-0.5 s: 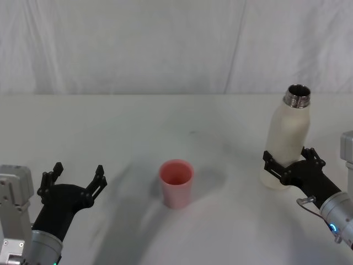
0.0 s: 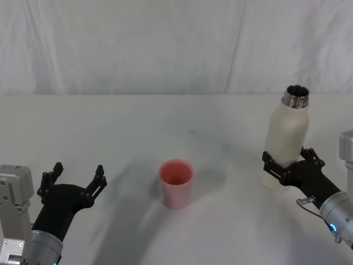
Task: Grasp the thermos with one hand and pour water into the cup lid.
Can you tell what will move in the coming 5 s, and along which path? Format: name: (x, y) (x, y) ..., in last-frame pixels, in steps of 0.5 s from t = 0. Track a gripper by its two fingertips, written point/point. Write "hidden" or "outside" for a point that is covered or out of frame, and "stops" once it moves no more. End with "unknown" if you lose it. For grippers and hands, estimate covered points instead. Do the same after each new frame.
robot's right gripper: (265, 151)/(294, 144) (265, 151)/(295, 143) (264, 151)/(295, 143) (264, 151)/(295, 143) (266, 155)/(296, 147) (263, 162)/(292, 154) (261, 168)/(291, 159) (268, 170)/(298, 160) (282, 161)/(313, 155) (281, 168)/(314, 160) (281, 179)/(317, 169)

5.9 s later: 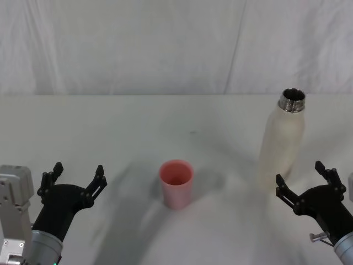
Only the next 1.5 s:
robot's right gripper: (278, 173)/(315, 162) (272, 173)/(308, 161) (267, 174)/(303, 162) (268, 174)/(304, 162)

